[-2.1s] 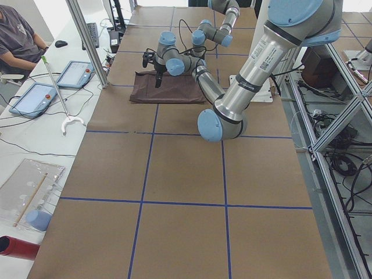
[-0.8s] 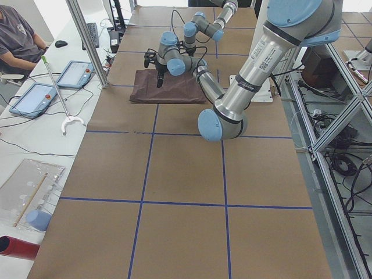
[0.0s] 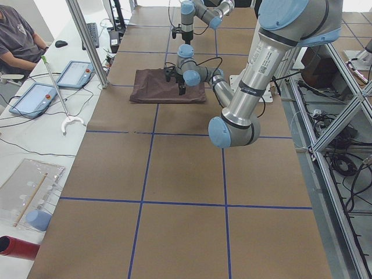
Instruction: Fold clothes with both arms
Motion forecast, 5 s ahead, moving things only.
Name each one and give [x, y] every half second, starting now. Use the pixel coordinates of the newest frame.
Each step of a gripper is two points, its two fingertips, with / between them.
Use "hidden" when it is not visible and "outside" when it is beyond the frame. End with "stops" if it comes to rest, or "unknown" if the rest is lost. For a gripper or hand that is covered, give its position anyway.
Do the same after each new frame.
robot's left gripper: [180, 95]/[178, 84] [205, 101]/[199, 91] [209, 103]/[203, 94] [206, 105]/[201, 96] [205, 103]/[202, 99] [203, 100]/[203, 100] [202, 99]/[202, 98] [202, 98]/[202, 98] [200, 97]/[200, 96] stops
robot's right gripper: [188, 59]/[188, 52] [189, 57]/[190, 51] [189, 57]/[190, 51] [189, 57]/[190, 51] [189, 57]/[189, 51] [189, 57]/[190, 51] [192, 61]/[196, 56] [196, 69]/[202, 64] [196, 73]/[202, 67] stops

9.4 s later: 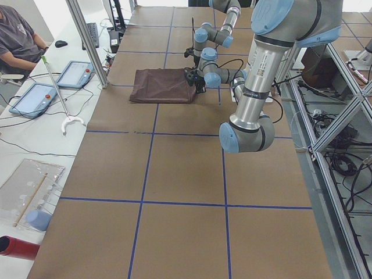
dark brown cloth: [164, 85] [164, 85] [164, 85] [164, 85] [164, 85] [165, 85] [170, 84] [173, 84] [165, 84] [161, 83] [160, 83]
robot's left gripper: [197, 93]/[197, 93] [197, 93]/[196, 93] [196, 94]/[196, 93] [196, 94]/[195, 93] [195, 93]/[195, 93] [197, 91]/[197, 91] [209, 86]/[208, 86] [199, 80]/[199, 80] [162, 80]/[161, 80] [141, 90]/[140, 86] [141, 96]/[138, 84]
robot's right gripper: [195, 78]/[201, 72] [196, 78]/[200, 73] [197, 78]/[200, 74] [197, 77]/[199, 75] [197, 77]/[197, 76] [199, 74]/[200, 73] [208, 71]/[209, 71] [194, 65]/[194, 65] [169, 65]/[169, 65] [152, 66]/[154, 64] [146, 63]/[152, 58]

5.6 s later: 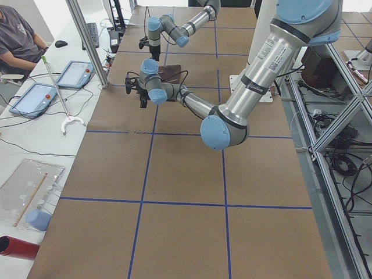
robot's left gripper: [142, 107]/[141, 94] [140, 104]/[139, 90] [141, 100]/[140, 87] [140, 99]/[140, 86] [140, 98]/[140, 85] [140, 98]/[140, 84] [141, 96]/[140, 83] [141, 95]/[141, 82] [141, 94]/[141, 80] [142, 93]/[141, 79] [144, 96]/[144, 82]
robot's right gripper: [154, 69]/[158, 62] [156, 72]/[158, 63] [154, 73]/[156, 64] [152, 74]/[154, 65] [151, 75]/[153, 66] [149, 73]/[151, 64] [154, 73]/[156, 65] [157, 75]/[158, 66] [155, 73]/[156, 64] [153, 67]/[153, 59] [148, 57]/[149, 49]

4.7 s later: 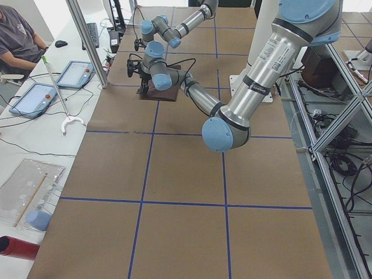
robot's left gripper: [142, 93]/[141, 79] [146, 99]/[147, 85] [140, 127]/[146, 112] [125, 175]/[133, 158] [117, 188]/[127, 170] [129, 189]/[138, 169] [141, 193]/[149, 173] [147, 211]/[154, 191] [147, 218]/[154, 197] [145, 217]/[154, 196] [149, 202]/[157, 182]
robot's right gripper: [151, 65]/[152, 57] [146, 48]/[147, 41] [149, 22]/[149, 16] [160, 9]/[160, 5] [175, 6]/[175, 2] [183, 4]/[183, 0] [188, 5]/[189, 2] [191, 5]/[192, 2] [187, 1]/outside stops

